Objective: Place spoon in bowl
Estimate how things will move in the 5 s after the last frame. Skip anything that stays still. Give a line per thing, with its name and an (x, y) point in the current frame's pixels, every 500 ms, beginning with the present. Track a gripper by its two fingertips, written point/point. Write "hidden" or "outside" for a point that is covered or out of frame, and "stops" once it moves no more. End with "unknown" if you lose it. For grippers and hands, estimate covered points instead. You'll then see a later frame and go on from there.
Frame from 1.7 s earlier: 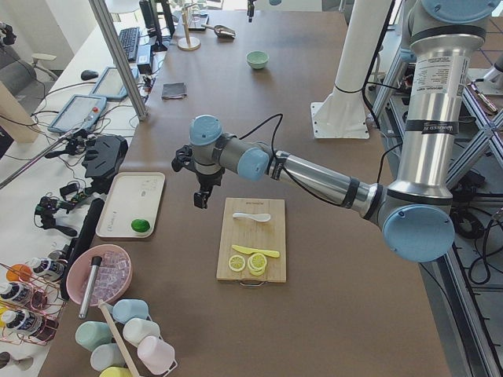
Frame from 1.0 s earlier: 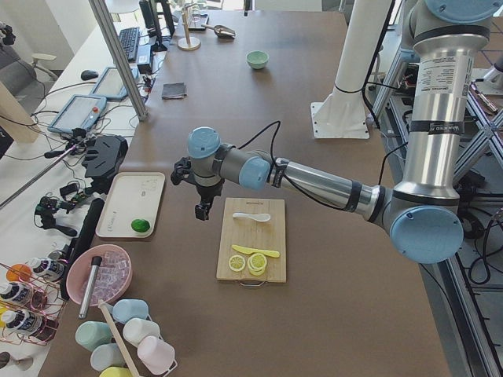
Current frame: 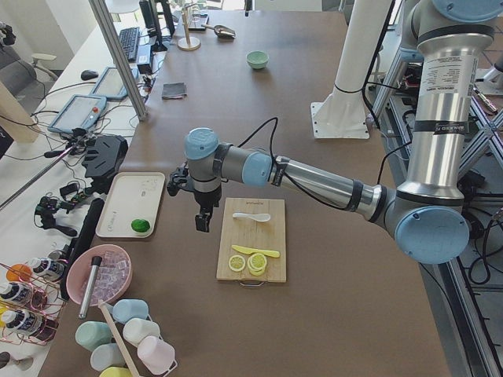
white spoon: (253, 217) (253, 217) (253, 217) (253, 217) (253, 217) (253, 217) (253, 217) (253, 217) (253, 217) (254, 216) (254, 182)
green bowl: (257, 60) (257, 60) (257, 60) (257, 60) (257, 60) (257, 60) (255, 60) (250, 63) (244, 70) (248, 87) (252, 97)
left gripper: (200, 229)/(206, 232) (200, 222)/(205, 224) (200, 215)/(205, 217) (203, 204)/(207, 206) (210, 199)/(215, 200) (220, 197)/(225, 199) (228, 201)/(233, 203) (232, 212)/(237, 214) (234, 219)/(238, 221) (235, 215)/(240, 217) (238, 180)/(242, 182)
right gripper: (245, 16)/(248, 16) (245, 19)/(248, 19) (245, 21)/(248, 21) (246, 32)/(249, 33) (249, 42)/(251, 43) (252, 49)/(253, 51) (253, 54)/(254, 57) (249, 57)/(250, 59) (244, 64)/(246, 66) (249, 80)/(250, 82) (250, 78)/(252, 80)

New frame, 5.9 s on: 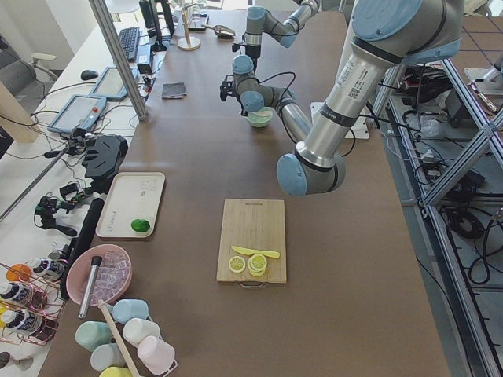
left gripper: (243, 114)/(247, 115) (246, 112)/(250, 114) (239, 125)/(243, 127) (225, 148)/(230, 151) (218, 174)/(223, 177) (224, 206)/(229, 209) (231, 238)/(236, 240) (233, 255)/(238, 257) stops
right gripper: (252, 74)/(255, 75) (244, 60)/(247, 61) (240, 47)/(243, 48) (239, 33)/(241, 34) (238, 23)/(240, 23) (238, 20)/(240, 20) (237, 17)/(240, 17) stops

